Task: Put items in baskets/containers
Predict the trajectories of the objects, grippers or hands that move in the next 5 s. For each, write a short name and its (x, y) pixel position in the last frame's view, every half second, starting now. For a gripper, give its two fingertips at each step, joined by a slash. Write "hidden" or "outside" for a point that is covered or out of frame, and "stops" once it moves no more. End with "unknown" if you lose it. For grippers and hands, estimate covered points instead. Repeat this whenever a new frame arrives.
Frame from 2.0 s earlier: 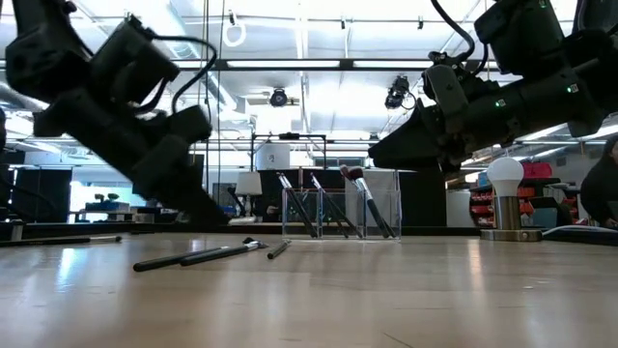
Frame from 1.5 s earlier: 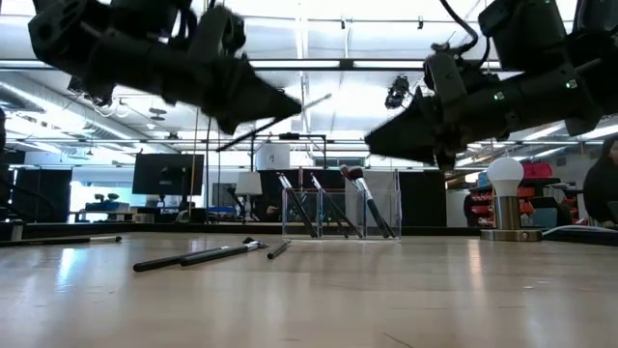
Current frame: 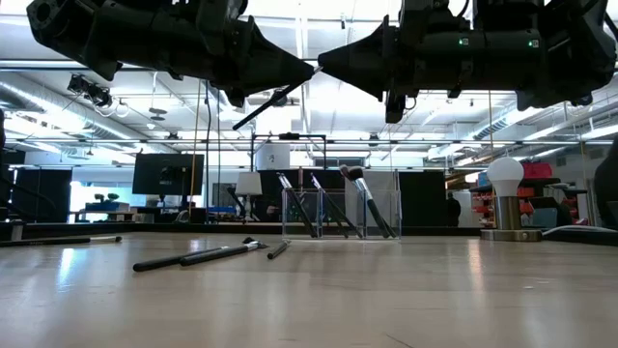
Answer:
slim black makeup brush: (284, 93) (348, 98) (362, 127) (363, 161) (365, 191) (370, 201) stops
small-tipped black and silver makeup brush: (56, 242) (56, 242) (56, 242) (56, 242) (56, 242) (56, 242) (56, 242) (56, 242) (56, 242) (60, 242) (69, 241)
robot's left gripper: (312, 74)/(312, 73) (307, 94)/(313, 83) (301, 113)/(307, 101) (302, 113)/(307, 102) (301, 113)/(307, 102) (301, 113)/(307, 102) (257, 130)/(260, 119) (114, 210)/(124, 215) (70, 219)/(83, 222) (68, 245)/(73, 249) (80, 246)/(80, 246)
robot's right gripper: (320, 61)/(320, 63) (357, 77)/(357, 78) (376, 104)/(376, 104) (369, 153)/(369, 153) (352, 152)/(358, 155) (335, 134)/(345, 140) (336, 117)/(337, 128) (388, 134)/(386, 148) stops

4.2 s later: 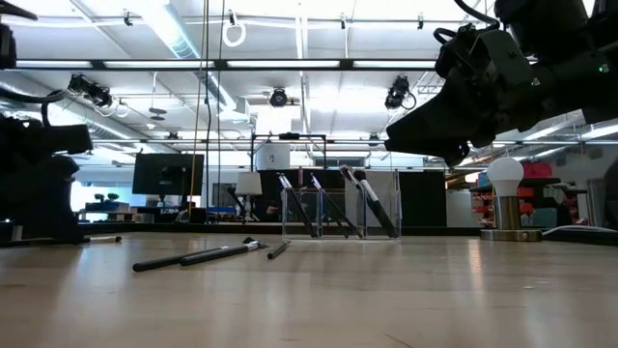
small-tipped black and silver makeup brush: (56, 242) (63, 242) (72, 241) (141, 198) (209, 155) (277, 112) (306, 111) (327, 117) (315, 156) (312, 189) (304, 199)
robot's left gripper: (66, 239)/(78, 241) (68, 250)/(68, 251) (94, 239)/(94, 238) (180, 142)/(180, 141) (267, 79)/(267, 78) (303, 97)/(303, 97) (301, 105)/(305, 100) (294, 131)/(304, 119) (282, 156)/(291, 147) stops
robot's right gripper: (388, 133)/(386, 146) (388, 133)/(386, 145) (388, 133)/(386, 145) (384, 134)/(384, 148) (314, 113)/(318, 134) (307, 87)/(309, 101) (318, 101)/(318, 102) (327, 90)/(328, 90) (315, 137)/(315, 137) (313, 162)/(313, 163) (304, 166)/(306, 168)

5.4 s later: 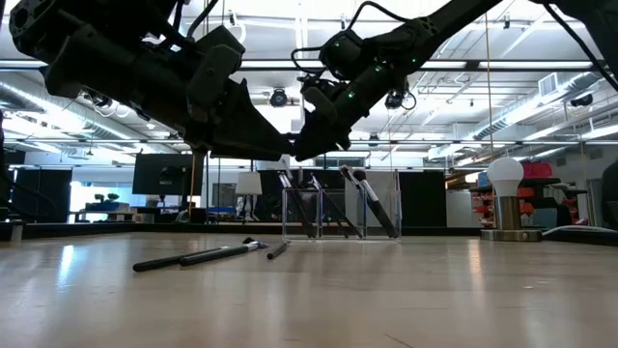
long black makeup brush: (185, 258) (185, 258) (185, 258) (169, 257) (158, 256) (148, 254) (145, 253) stops
black makeup brush with silver ferrule: (223, 253) (223, 253) (223, 253) (230, 254) (239, 254) stops
thin dark makeup brush: (279, 249) (279, 249) (279, 249) (279, 249) (289, 249) (292, 249) stops
robot's left gripper: (281, 156)/(290, 149) (276, 162)/(285, 156) (214, 192)/(221, 181) (187, 252)/(196, 252) (163, 256)/(169, 264) (128, 241)/(127, 249) (145, 213)/(152, 214) (154, 230)/(161, 234) (156, 252)/(163, 259) (159, 265)/(165, 269) (168, 269)/(170, 271)
robot's right gripper: (291, 153)/(297, 159) (279, 138)/(285, 145) (373, 172)/(375, 173) (374, 155)/(376, 159) stops

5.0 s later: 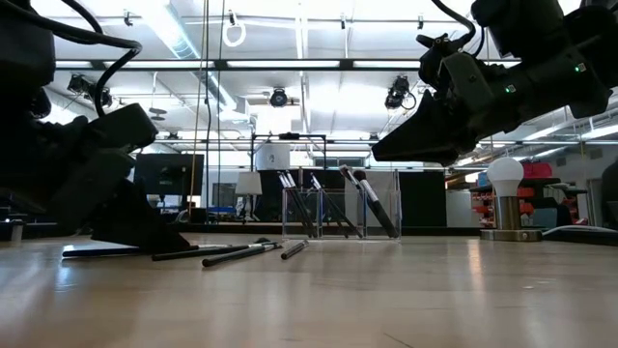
long black makeup brush: (143, 250) (145, 248) (214, 181) (292, 92) (307, 76) (307, 76) (323, 100) (338, 124) (351, 148) (355, 176) (351, 192)
robot's left gripper: (168, 269)/(170, 271) (171, 264)/(172, 265) (245, 180)/(246, 180) (325, 76)/(326, 75) (328, 69)/(329, 68) (329, 71)/(330, 69) (324, 84)/(329, 80) (282, 127)/(295, 128) (272, 169)/(282, 170) stops
robot's right gripper: (373, 152)/(374, 156) (373, 151)/(374, 156) (372, 160)/(374, 165) (343, 129)/(344, 145) (349, 62)/(346, 81) (344, 55)/(343, 63) (347, 89)/(347, 90) (377, 72)/(377, 72) (344, 134)/(344, 135) (350, 152)/(351, 153) (350, 166)/(350, 166)

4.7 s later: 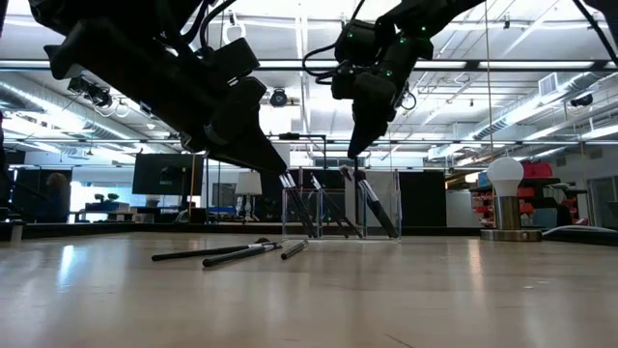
long black makeup brush: (356, 185) (348, 196) (342, 199) (335, 203) stops
fluffy-headed black makeup brush: (211, 250) (211, 250) (211, 250) (211, 250) (211, 250) (211, 250) (210, 250) (215, 241) (232, 215) (249, 190) (278, 146)
robot's left gripper: (272, 169)/(283, 169) (273, 168)/(284, 168) (273, 168)/(284, 168) (273, 168)/(284, 169) (259, 171)/(268, 172) (216, 222)/(225, 225) (214, 250)/(229, 258) (210, 265)/(218, 271) (221, 273)/(222, 273) (237, 222)/(238, 222) (295, 144)/(296, 145)
robot's right gripper: (352, 156)/(352, 156) (345, 164)/(345, 165) (329, 155)/(332, 160) (319, 134)/(324, 137) (351, 115)/(353, 117) (389, 159)/(389, 163) (382, 150)/(383, 154) (380, 145)/(380, 150) (379, 143)/(380, 148) (381, 147)/(381, 152) (370, 161)/(374, 174)

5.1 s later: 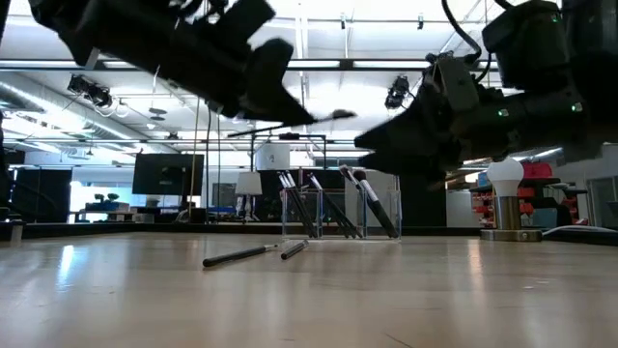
fluffy-headed black makeup brush: (293, 124) (300, 102) (300, 102) (325, 101) (349, 101) (374, 101) (375, 138) (375, 175) (371, 195) stops
robot's left gripper: (307, 122)/(308, 122) (318, 96)/(319, 96) (318, 96)/(319, 96) (318, 94)/(320, 94) (321, 114)/(329, 112) (298, 147)/(316, 144) (297, 149)/(314, 146) (297, 149)/(314, 146) (296, 149)/(314, 146) (291, 159)/(307, 156) (233, 229)/(249, 233)
robot's right gripper: (356, 146)/(360, 164) (325, 96)/(329, 116) (327, 99)/(332, 112) (331, 76)/(334, 87) (334, 92)/(334, 93) (372, 71)/(372, 71) (367, 133)/(367, 133) (363, 169)/(364, 169) (363, 170)/(368, 171) (364, 93)/(368, 99) (417, 106)/(414, 115)

